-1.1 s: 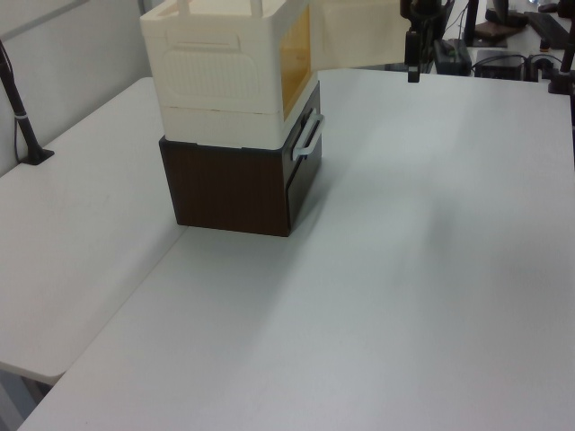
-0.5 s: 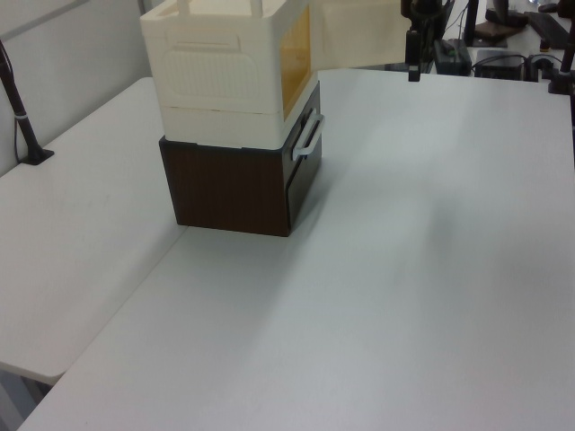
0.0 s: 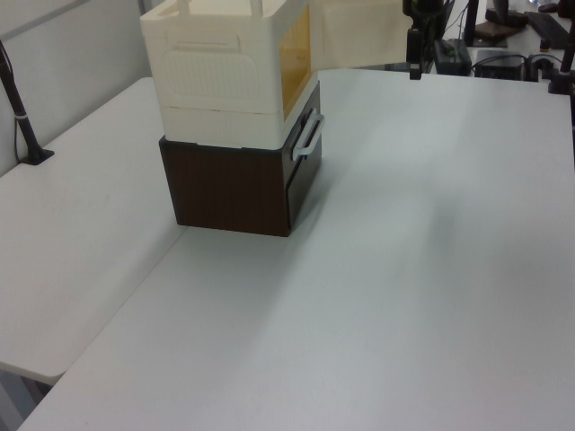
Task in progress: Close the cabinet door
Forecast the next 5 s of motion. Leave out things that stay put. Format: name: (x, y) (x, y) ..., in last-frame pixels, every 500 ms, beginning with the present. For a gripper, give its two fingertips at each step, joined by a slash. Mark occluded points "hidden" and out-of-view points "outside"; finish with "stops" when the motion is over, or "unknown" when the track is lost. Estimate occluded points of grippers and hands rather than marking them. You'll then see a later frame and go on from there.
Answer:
cream cabinet door: (369, 31) (369, 31) (369, 31) (369, 31) (369, 31) (369, 31) (365, 40) (346, 52) (300, 61) stops
gripper: (426, 59)/(417, 77) (423, 71)/(421, 75) (419, 57)/(419, 58) (404, 1)/(404, 1) outside outside (390, 3)/(390, 3) (355, 21)/(355, 21) (316, 35)/(315, 36) (325, 45)/(325, 45) (371, 71)/(371, 72)

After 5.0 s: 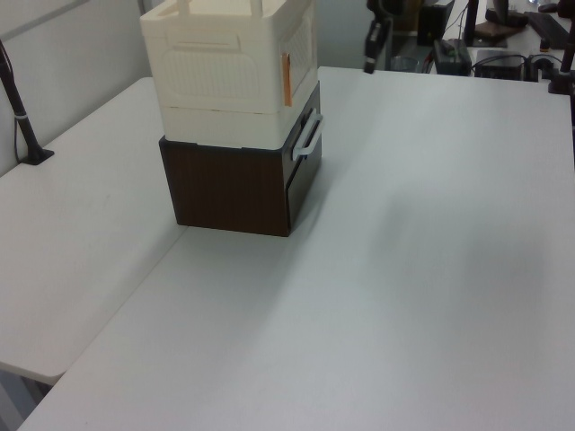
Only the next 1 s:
gripper: (370, 71)/(370, 71) (416, 69)/(414, 73) (425, 67)/(419, 78)

